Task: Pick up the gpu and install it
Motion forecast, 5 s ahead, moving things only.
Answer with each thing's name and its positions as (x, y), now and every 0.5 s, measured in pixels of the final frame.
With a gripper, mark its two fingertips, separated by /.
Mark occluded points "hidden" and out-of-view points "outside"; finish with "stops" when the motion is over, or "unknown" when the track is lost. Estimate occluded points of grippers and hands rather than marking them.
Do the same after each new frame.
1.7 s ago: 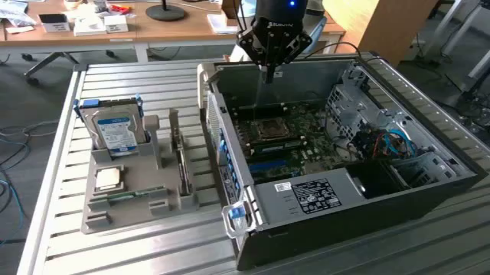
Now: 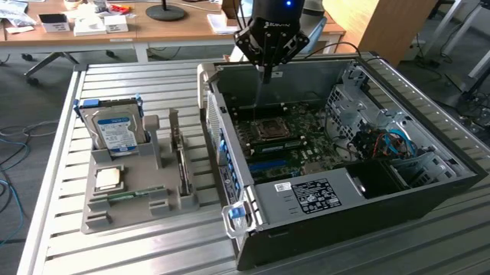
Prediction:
gripper: (264, 81)/(264, 81) (258, 81)/(258, 81) (250, 82)/(250, 82) (244, 82)/(243, 82) (240, 83)/(240, 83) (238, 83)/(238, 83) (236, 83)/(236, 83) stops

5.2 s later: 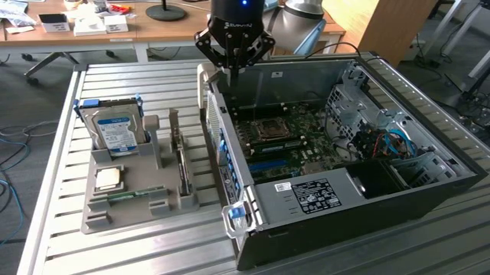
gripper: (232, 83)/(231, 83) (230, 83)/(229, 83) (228, 84)/(228, 84) (226, 84)/(226, 84) (224, 84)/(223, 84) (222, 84)/(221, 84) (220, 84)/(220, 84) (217, 85)/(217, 85) (212, 85)/(212, 85) (208, 85)/(207, 85) (204, 86)/(204, 86)

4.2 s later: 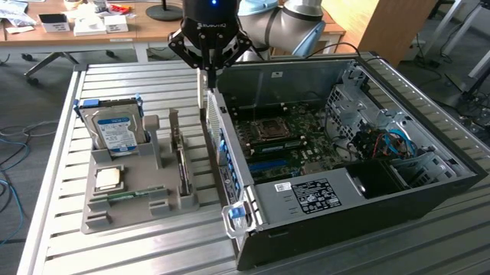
gripper: (210, 85)/(210, 85) (206, 85)/(206, 85) (203, 86)/(203, 86) (201, 86)/(200, 86) (197, 86)/(197, 86) (194, 87)/(194, 87) (192, 87)/(191, 87) (189, 87)/(189, 87) (186, 87)/(186, 87) stops

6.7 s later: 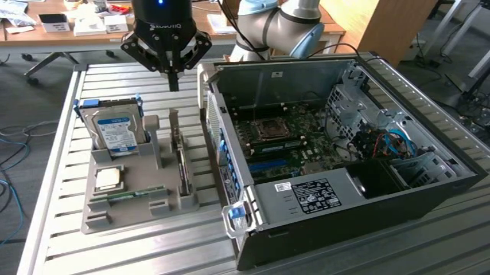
gripper: (174, 88)/(174, 88) (174, 88)/(173, 88) (174, 90)/(173, 90) (174, 93)/(173, 93) (173, 98)/(172, 98) (172, 102)/(172, 102) (172, 102)/(172, 102) (172, 103)/(172, 103) (173, 105)/(172, 105) (173, 108)/(173, 108) (173, 109)/(173, 109)

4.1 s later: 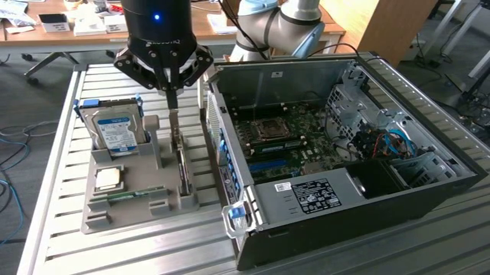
gripper: (173, 106)/(172, 106) (173, 109)/(173, 109) (174, 109)/(173, 109) (174, 109)/(173, 109) (175, 109)/(174, 109) (175, 109)/(175, 109) (175, 109)/(175, 109) (175, 109)/(175, 109) (181, 109)/(168, 110) (185, 108)/(164, 110) (185, 109)/(164, 110)

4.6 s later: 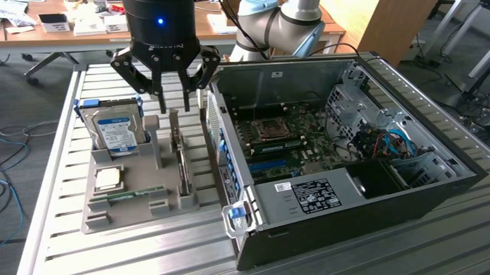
gripper: (185, 108)/(164, 110) (185, 109)/(164, 111) (186, 112)/(165, 114) (186, 116)/(166, 118) (186, 119)/(166, 121) (186, 120)/(166, 121) (186, 121)/(166, 122) (186, 123)/(167, 125) stops

